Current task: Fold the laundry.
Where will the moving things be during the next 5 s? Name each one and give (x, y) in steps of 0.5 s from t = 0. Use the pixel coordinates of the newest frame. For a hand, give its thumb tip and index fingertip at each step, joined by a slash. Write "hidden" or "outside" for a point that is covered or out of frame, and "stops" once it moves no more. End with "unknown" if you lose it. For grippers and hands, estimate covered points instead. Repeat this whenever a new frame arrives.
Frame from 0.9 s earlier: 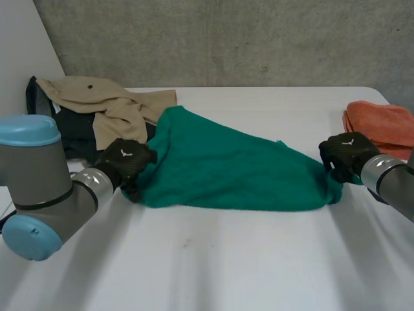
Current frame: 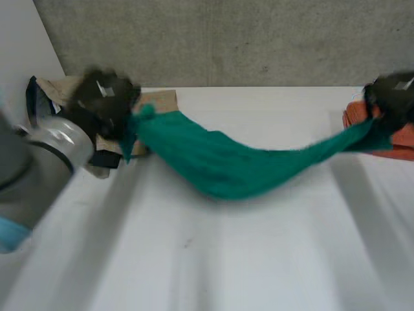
green towel: (236, 161) (225, 183) (217, 195) (216, 169) (223, 87) (225, 120) (226, 152) (244, 126) (261, 104) (274, 135) (264, 122)
left robot hand: (122, 136)/(132, 120) (141, 158)/(149, 141) (150, 162)/(157, 146) (143, 124)/(150, 109) (122, 25)/(133, 13) (124, 83)/(139, 62) (127, 141)/(145, 111) (149, 165)/(169, 139) (177, 177)/(197, 155) (147, 156)/(168, 129) (188, 185)/(205, 150)
right robot hand: (380, 128)/(370, 117) (348, 120)/(345, 83) (328, 128)/(325, 75) (312, 175)/(295, 143) (343, 30)/(335, 17) (330, 89)/(320, 74) (317, 148)/(305, 131) (295, 63)/(282, 53) (296, 6)/(284, 3) (327, 44)/(313, 36) (307, 23)/(297, 15)

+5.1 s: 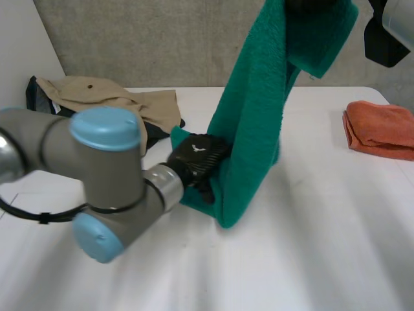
green towel: (259, 110) (253, 156) (238, 181) (233, 185) (242, 179) (264, 165) (243, 92) (230, 91) (234, 123) (239, 155) (243, 180)
left robot hand: (210, 201)/(226, 163) (160, 164)/(171, 144) (149, 164)/(163, 128) (104, 154)/(121, 107) (92, 188)/(110, 154) (122, 185)/(131, 172) (29, 30)/(34, 18) (77, 3)/(84, 0) (89, 64)/(98, 57) (101, 124)/(112, 113) (110, 172)/(123, 159)
right robot hand: (295, 6)/(287, 0) (324, 87)/(314, 76) (298, 138)/(284, 97) (308, 147)/(289, 101) (312, 133)/(292, 106) (335, 73)/(328, 60) outside outside outside outside (384, 174)/(369, 159)

